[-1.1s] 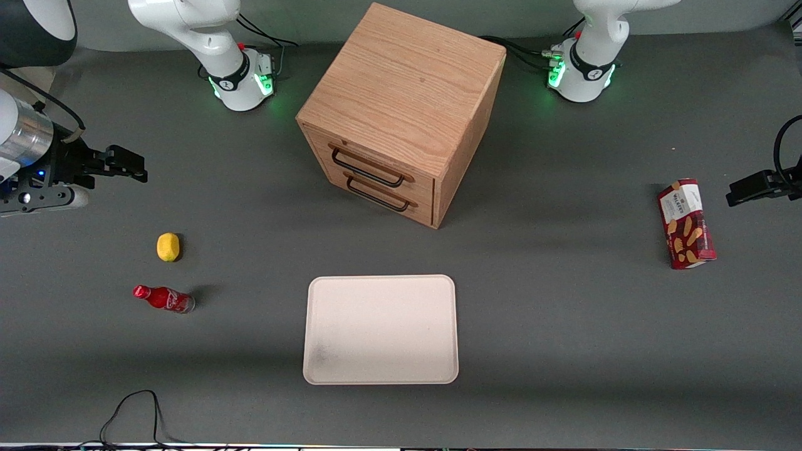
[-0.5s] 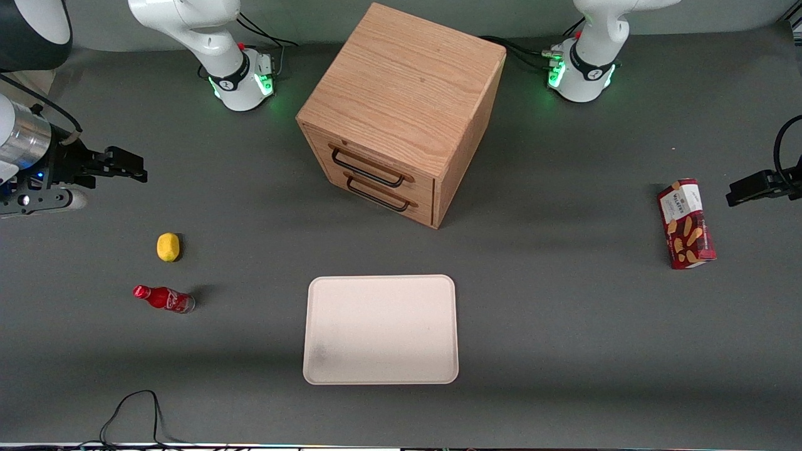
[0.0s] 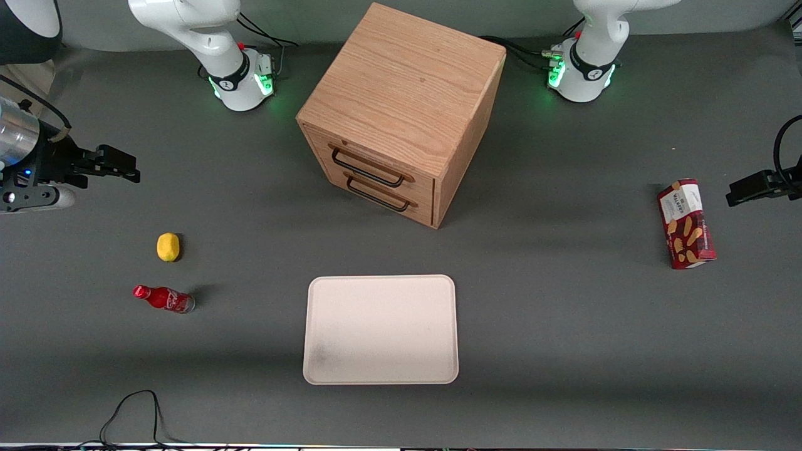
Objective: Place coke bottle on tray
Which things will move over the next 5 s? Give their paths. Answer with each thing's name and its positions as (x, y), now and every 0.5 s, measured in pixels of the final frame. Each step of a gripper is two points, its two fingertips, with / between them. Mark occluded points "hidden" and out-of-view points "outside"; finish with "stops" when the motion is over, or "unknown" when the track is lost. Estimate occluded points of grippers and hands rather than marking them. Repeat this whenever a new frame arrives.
red coke bottle: (165, 299) (165, 299) (165, 299) (165, 299) (165, 299) (165, 299) (165, 299) (165, 299) (155, 287) (123, 251) (100, 231)
gripper: (89, 184)/(137, 178) (51, 185)/(99, 181) (22, 206)/(70, 197) (12, 217)/(62, 208) (60, 268)/(104, 260) (108, 294)/(147, 286) (122, 294)/(159, 287) (137, 293)/(154, 289) (141, 288)/(153, 286) (96, 246)/(110, 244) (52, 215)/(68, 214)

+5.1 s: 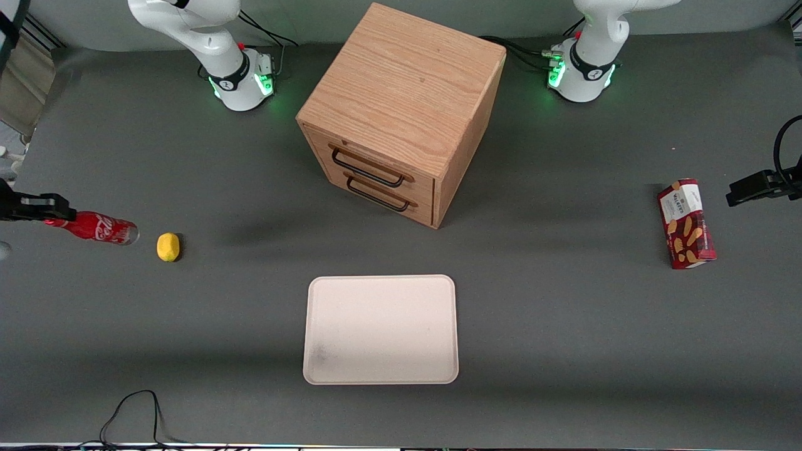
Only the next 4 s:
red coke bottle: (95, 227) (176, 275) (257, 323) (304, 352) (307, 358) stops
gripper: (58, 217)/(74, 216) (188, 259)/(203, 261) (261, 322)/(274, 325) (291, 341)/(304, 343) (296, 342)/(309, 344) (281, 341)/(318, 347) (279, 337)/(316, 343) (254, 310)/(295, 315) (182, 249)/(227, 247)

